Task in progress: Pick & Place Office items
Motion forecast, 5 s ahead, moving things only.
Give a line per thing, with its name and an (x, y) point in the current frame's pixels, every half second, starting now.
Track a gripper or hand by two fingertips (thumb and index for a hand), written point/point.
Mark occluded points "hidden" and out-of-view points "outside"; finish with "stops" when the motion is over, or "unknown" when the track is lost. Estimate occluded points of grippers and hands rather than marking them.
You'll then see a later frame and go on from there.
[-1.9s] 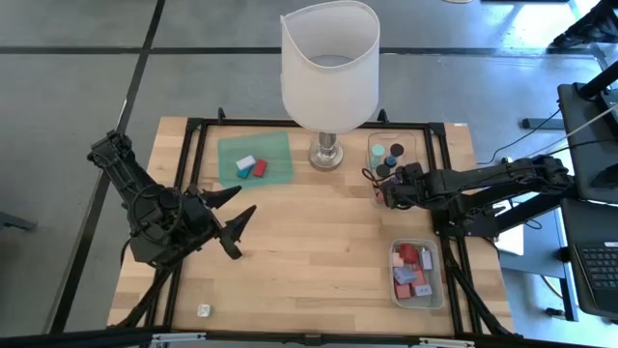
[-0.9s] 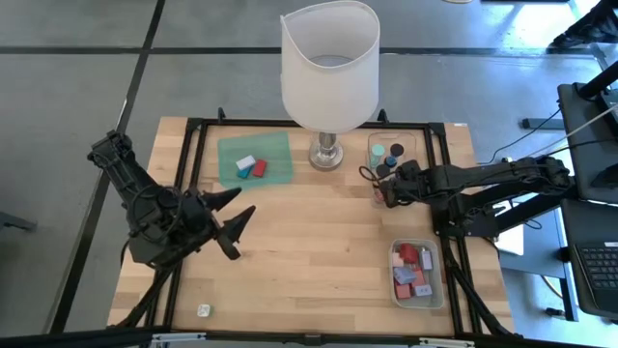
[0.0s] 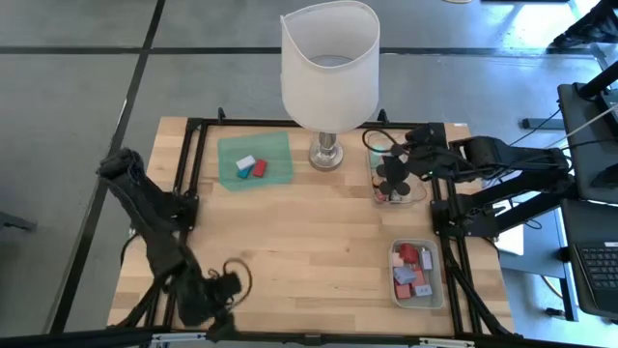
small green and white cube: hidden hidden hidden hidden hidden hidden hidden (235, 301) (258, 256) (280, 211) (291, 191)
robot's left gripper: (235, 315)/(240, 330) (203, 327)/(216, 339) (193, 312)/(209, 322) (195, 307)/(213, 314) (194, 302)/(211, 308) (197, 309)/(214, 314) (207, 315)/(216, 318) (250, 286)/(257, 291) (280, 221)/(285, 228) (291, 186)/(295, 199) (303, 180)/(307, 192)
robot's right gripper: (383, 157)/(401, 147) (373, 164)/(391, 151) (368, 170)/(385, 156) (368, 169)/(385, 156) (368, 169)/(385, 156) (369, 166)/(386, 152) (369, 165)/(386, 151) (360, 177)/(375, 162) (334, 206)/(338, 184) (325, 198)/(328, 186) (302, 200)/(304, 190)

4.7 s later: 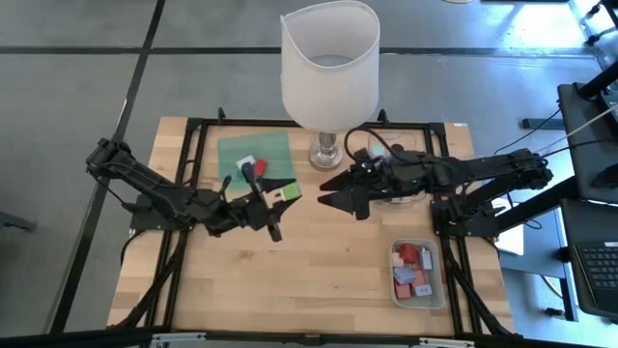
small green and white cube: (289, 192) (292, 189) (295, 187) (295, 186) (295, 184) (313, 185) (355, 204) (396, 233) (405, 248) hidden hidden
passerby's left hand: outside outside outside outside outside (604, 47)/(608, 54) (522, 54)/(526, 61) (377, 58)/(382, 64) (232, 43)/(236, 49) (182, 72)/(190, 77) (46, 101)/(56, 106)
passerby's right hand: outside outside outside outside outside (477, 49)/(472, 45) outside outside outside (139, 7)/(134, 10) outside
robot's left gripper: (295, 181)/(300, 193) (303, 178)/(307, 190) (302, 176)/(307, 188) (303, 176)/(307, 188) (300, 174)/(307, 189) (294, 177)/(303, 195) (287, 197)/(295, 215) (283, 193)/(292, 210) (282, 192)/(291, 209) stops
robot's right gripper: (318, 199)/(321, 189) (296, 196)/(299, 186) (296, 192)/(297, 183) (290, 193)/(292, 188) (290, 192)/(292, 188) (300, 186)/(303, 181) (353, 213)/(357, 206) (395, 248)/(402, 240) (414, 263)/(423, 257) (417, 276)/(425, 270) (410, 272)/(423, 262)

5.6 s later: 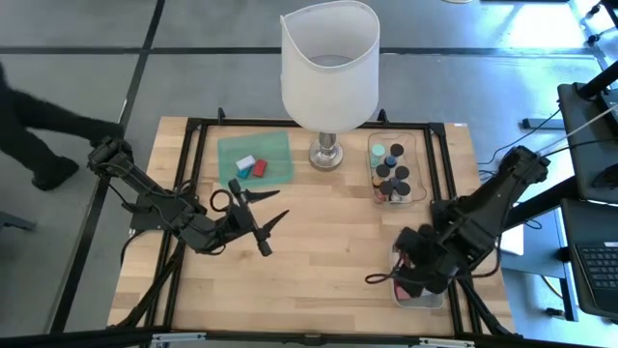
robot's left gripper: (280, 192)/(289, 209) (280, 189)/(289, 207) (261, 186)/(263, 205) (230, 156)/(231, 174) (213, 147)/(215, 164) (220, 164)/(218, 178) (234, 184)/(228, 196) (233, 181)/(225, 193) (243, 162)/(239, 172) (235, 150)/(234, 158) (234, 145)/(235, 154)
robot's right gripper: (396, 274)/(404, 258) (381, 251)/(385, 229) (385, 209)/(394, 190) (384, 186)/(395, 174) (386, 176)/(399, 170) (392, 172)/(404, 170) (388, 173)/(400, 170) (384, 171)/(396, 167) (382, 171)/(394, 167) (384, 169)/(398, 164) (382, 172)/(394, 169)

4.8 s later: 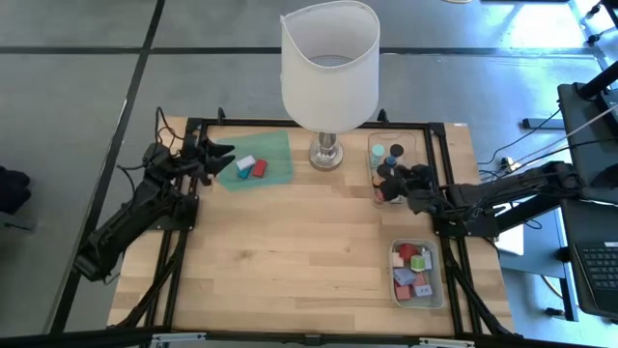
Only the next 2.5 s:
robot's right gripper: (384, 173)/(396, 170) (381, 175)/(392, 170) (371, 179)/(380, 168) (378, 177)/(385, 164) stops

